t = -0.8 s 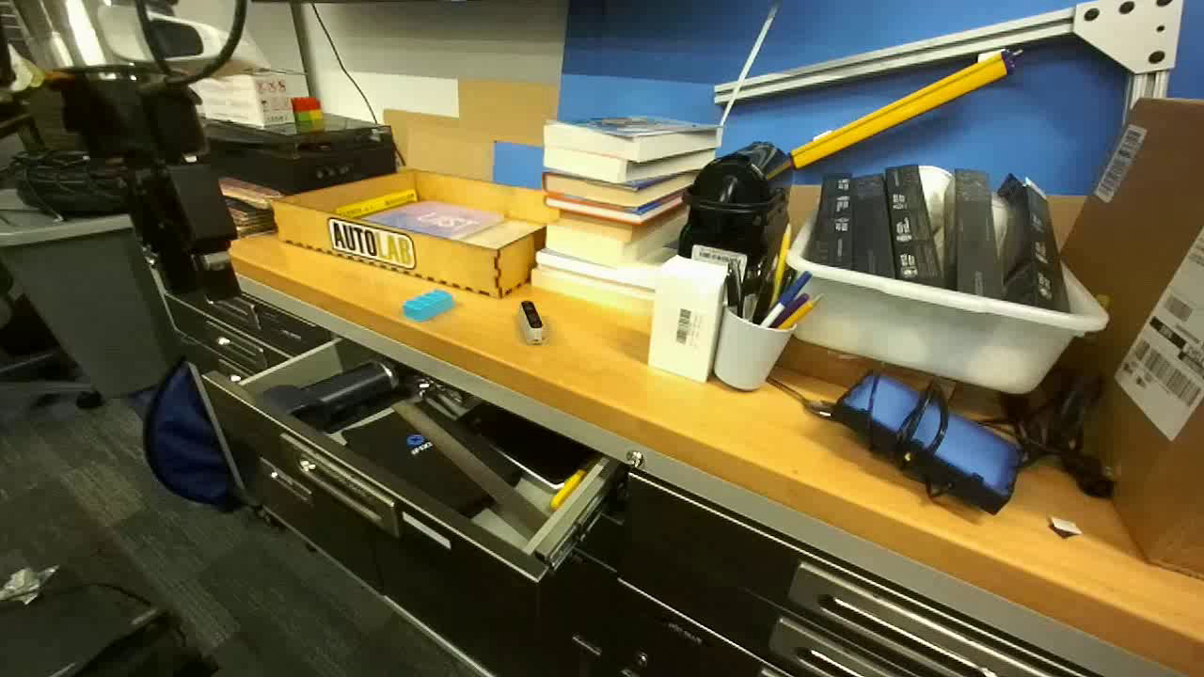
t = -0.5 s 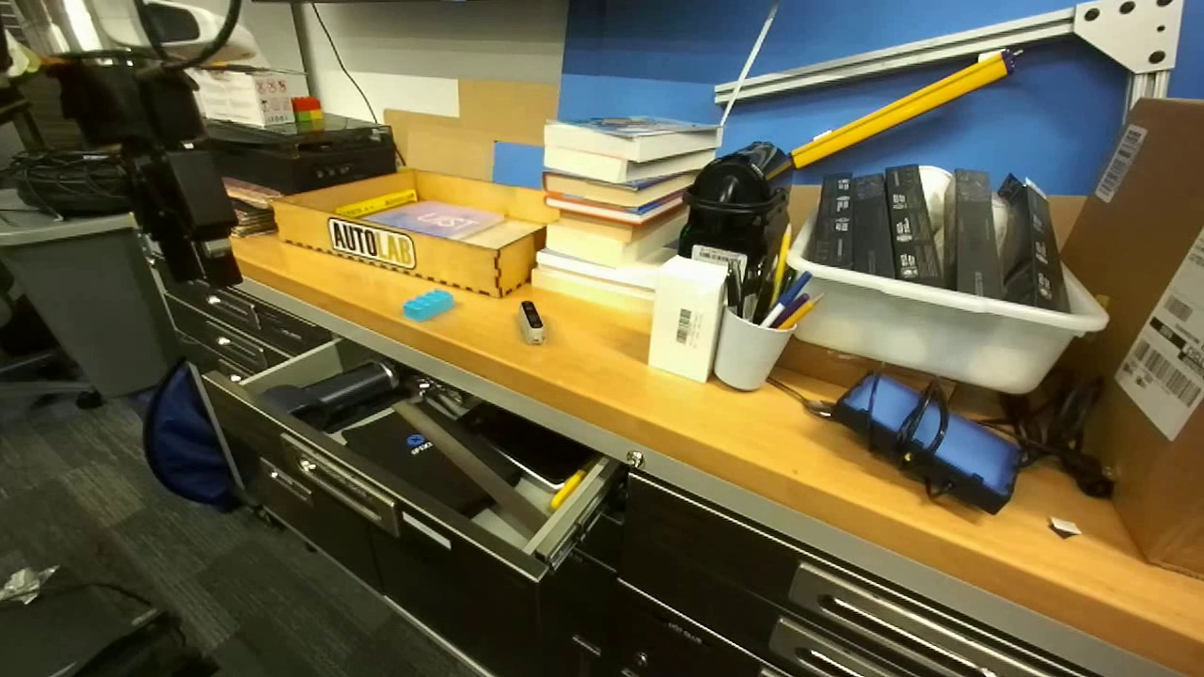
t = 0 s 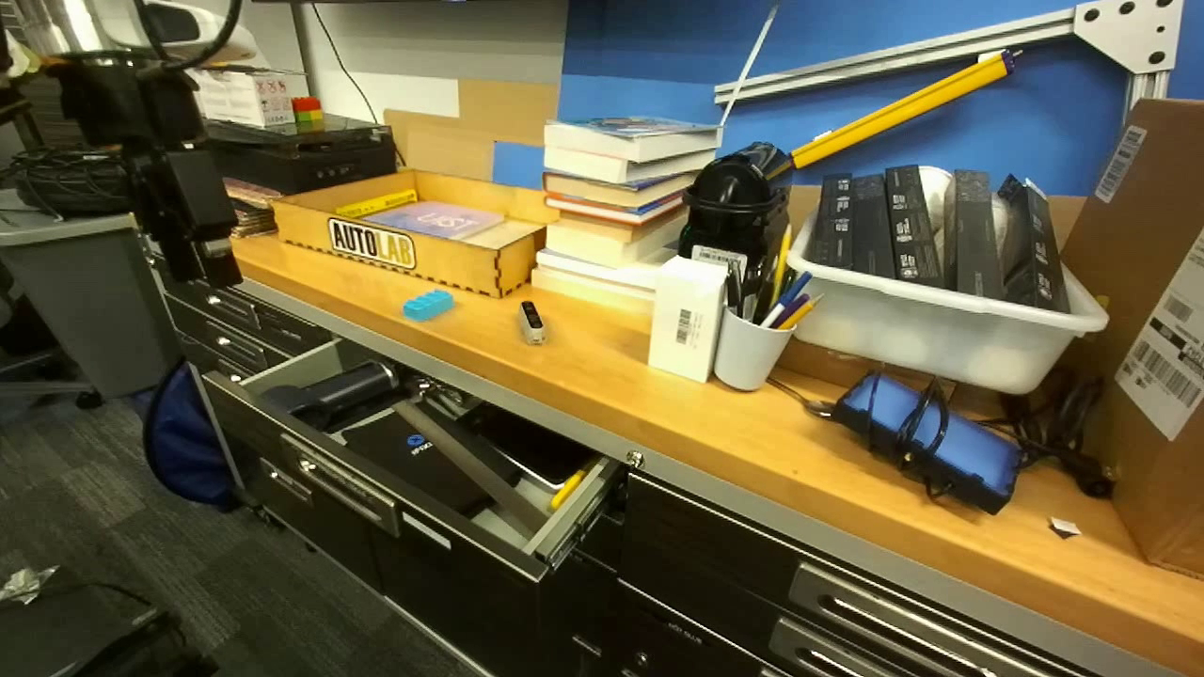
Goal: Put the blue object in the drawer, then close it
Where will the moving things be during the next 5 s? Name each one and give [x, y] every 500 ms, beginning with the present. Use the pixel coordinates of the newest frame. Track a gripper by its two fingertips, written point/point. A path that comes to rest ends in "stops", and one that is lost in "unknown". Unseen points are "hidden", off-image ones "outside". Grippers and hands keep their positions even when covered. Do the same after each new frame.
blue toy brick: [427, 305] [427, 305] [427, 305] [427, 305] [427, 305] [429, 306] [407, 323] [358, 386] [378, 436] stops
gripper: [227, 286]/[193, 282] [338, 280]/[287, 283] [442, 272]/[379, 276] [445, 286]/[384, 280] [443, 308]/[385, 297] [443, 319]/[418, 314] [432, 326]/[415, 324] [372, 398]/[353, 396] [382, 440]/[341, 432] [381, 443]/[321, 428] [303, 491]/[244, 464]

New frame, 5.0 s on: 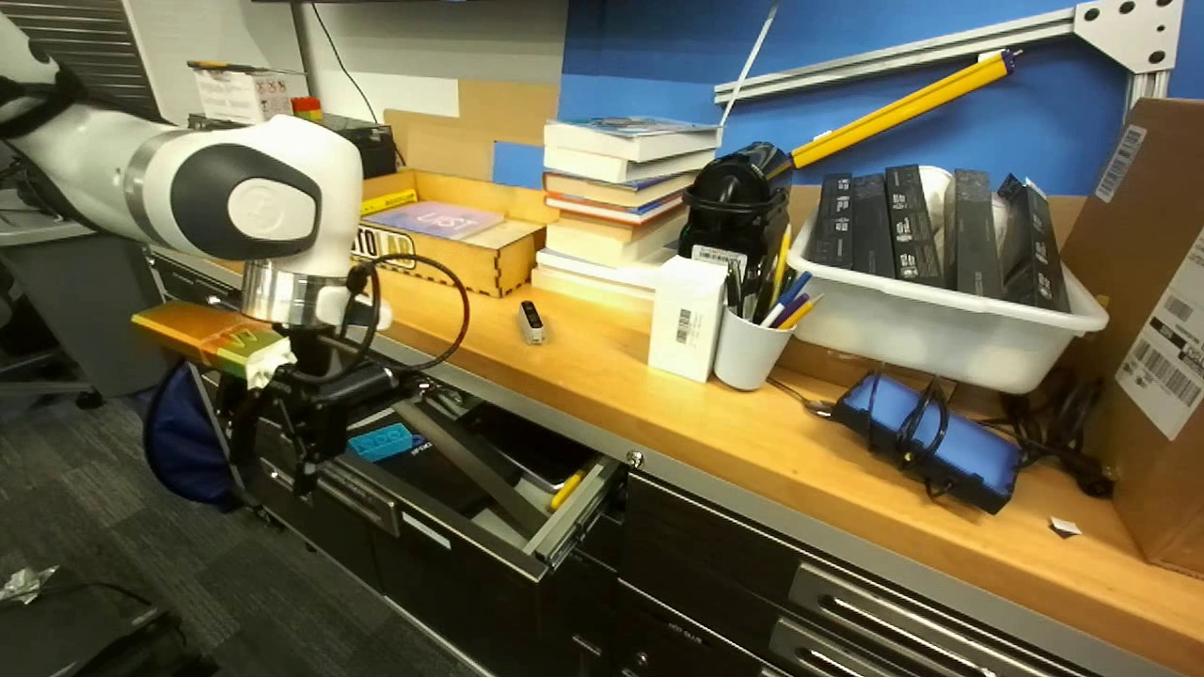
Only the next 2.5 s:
blue toy brick: [382, 442] [382, 442] [413, 420] [435, 404] hidden hidden
black drawer with metal handle: [403, 468] [403, 468] [428, 461] [455, 450] [474, 440] [474, 440]
gripper: [303, 491]/[244, 464] [298, 538]/[248, 500] [346, 530]/[319, 485] [415, 479]/[403, 437] [454, 469]/[448, 430] [434, 443]/[422, 409]

